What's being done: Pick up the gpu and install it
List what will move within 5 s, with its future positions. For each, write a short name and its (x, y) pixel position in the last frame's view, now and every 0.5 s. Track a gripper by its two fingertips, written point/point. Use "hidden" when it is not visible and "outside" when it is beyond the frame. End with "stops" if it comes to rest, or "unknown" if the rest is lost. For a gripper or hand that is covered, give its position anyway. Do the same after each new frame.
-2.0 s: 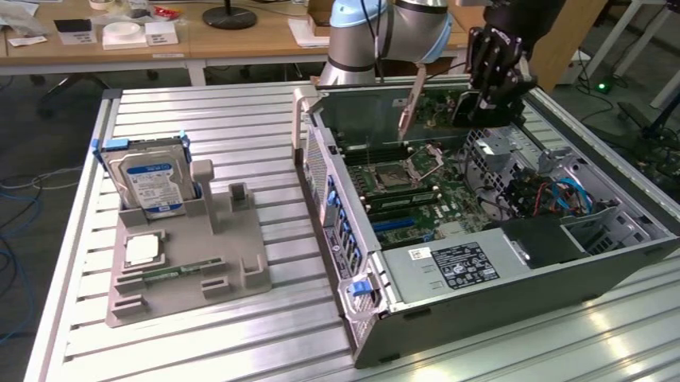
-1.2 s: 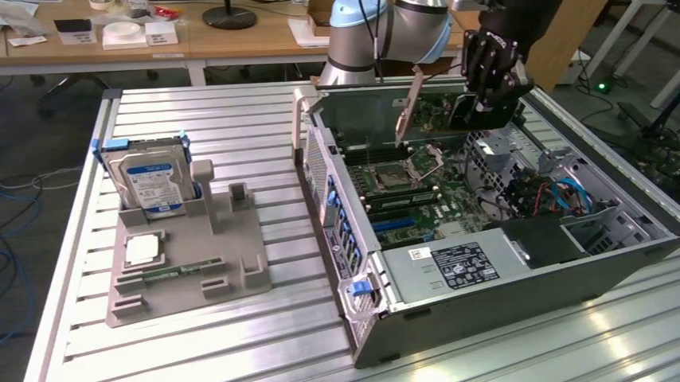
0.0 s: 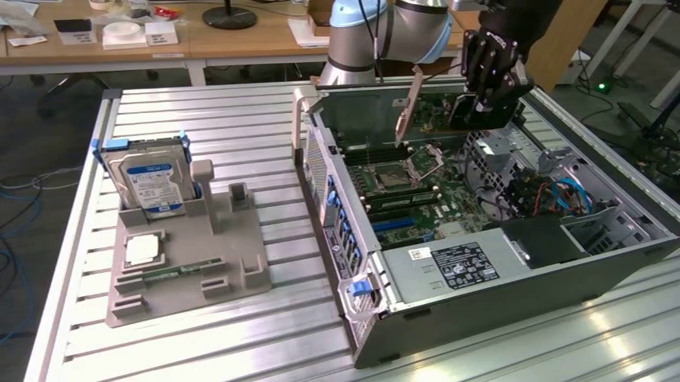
graphics card: (460, 111) (458, 112) (456, 113) (449, 116) (445, 120) (443, 126) (442, 132) (440, 135) (437, 139) (435, 142) (432, 146)
gripper: (466, 114)/(471, 122) (466, 114)/(471, 122) (465, 114)/(470, 122) (458, 116)/(463, 124) (452, 120)/(457, 128) (450, 125)/(455, 133) (449, 131)/(454, 140) (449, 136)/(453, 145) (447, 137)/(452, 146) (444, 141)/(449, 150) (438, 145)/(443, 154)

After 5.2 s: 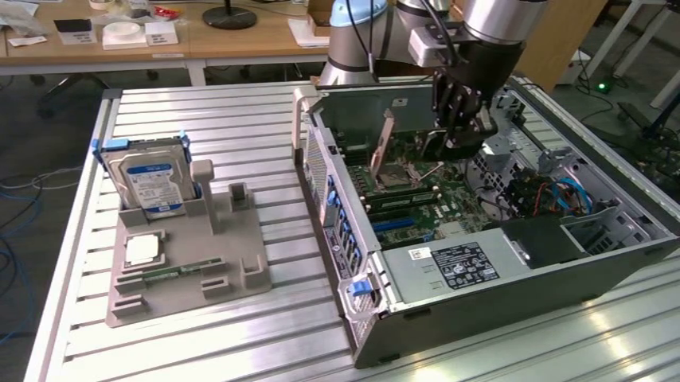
graphics card: (430, 147) (428, 151) (426, 155) (424, 159) (421, 163) (418, 167) (415, 172) (413, 176) (411, 181) (409, 185) (408, 187)
gripper: (438, 146)/(443, 155) (436, 150)/(441, 158) (433, 155)/(438, 163) (432, 159)/(437, 168) (430, 163)/(435, 172) (427, 168)/(432, 177) (426, 172)/(430, 181) (423, 176)/(427, 186) (420, 180)/(425, 189) (417, 184)/(421, 193) (416, 187)/(420, 196)

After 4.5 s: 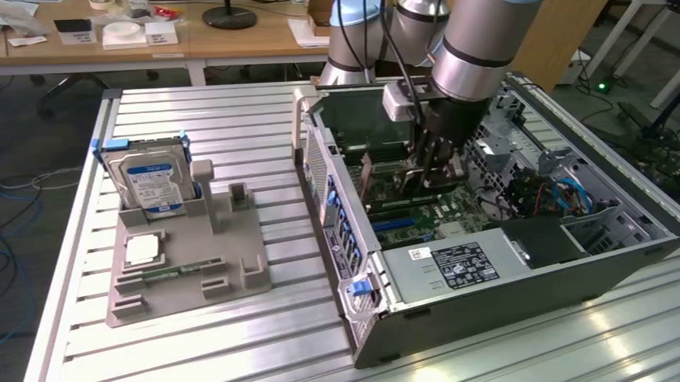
graphics card: (409, 185) (408, 187) (407, 190) (406, 192) (406, 195) (405, 197) (404, 199) (402, 201) stops
gripper: (417, 184)/(421, 193) (416, 187)/(420, 196) (414, 191)/(418, 200) (413, 193)/(417, 202) (412, 196)/(417, 205) (412, 198)/(416, 207) (412, 199)/(416, 208) (409, 201)/(413, 210) (407, 204)/(411, 213) stops

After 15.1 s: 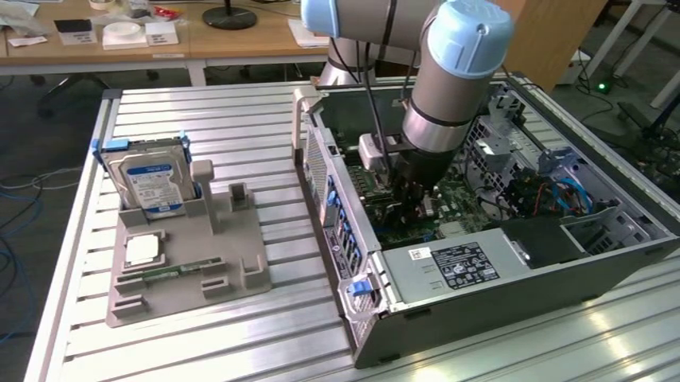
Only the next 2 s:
gripper: (395, 217)/(399, 226) (397, 209)/(403, 222) (401, 200)/(406, 213) (403, 193)/(409, 206) (404, 197)/(407, 203)

